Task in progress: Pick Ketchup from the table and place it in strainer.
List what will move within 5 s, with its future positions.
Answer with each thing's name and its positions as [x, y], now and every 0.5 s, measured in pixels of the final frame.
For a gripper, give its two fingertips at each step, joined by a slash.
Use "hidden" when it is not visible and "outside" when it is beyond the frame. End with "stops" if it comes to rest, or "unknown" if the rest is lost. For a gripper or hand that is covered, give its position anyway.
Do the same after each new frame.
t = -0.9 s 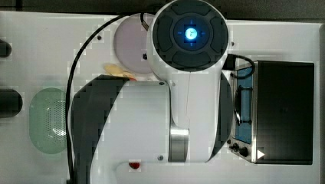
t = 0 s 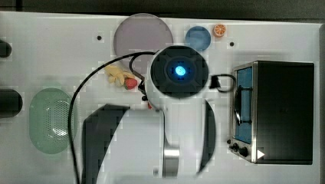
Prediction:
red ketchup bottle: [156, 105] [156, 105] [156, 105] [156, 105] [161, 105] [164, 103] [160, 87] [133, 85] [85, 98] [49, 108] [60, 118]
gripper: [180, 112]/[153, 95] [176, 107]/[151, 106] [172, 104]/[148, 106] [169, 108]/[148, 110] [167, 117]/[150, 118] [167, 114]/[152, 116] [168, 105]/[149, 107] [138, 97]/[117, 99] [82, 116]/[62, 119] [48, 121]/[27, 121] [64, 127]/[40, 125]

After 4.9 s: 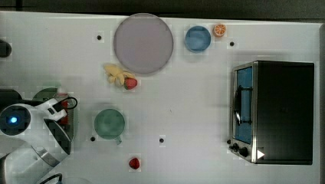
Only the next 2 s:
gripper: [62, 128]/[37, 125] [62, 114]/[36, 110] [96, 90]/[68, 78] [174, 94]/[151, 69] [205, 108]/[184, 77]

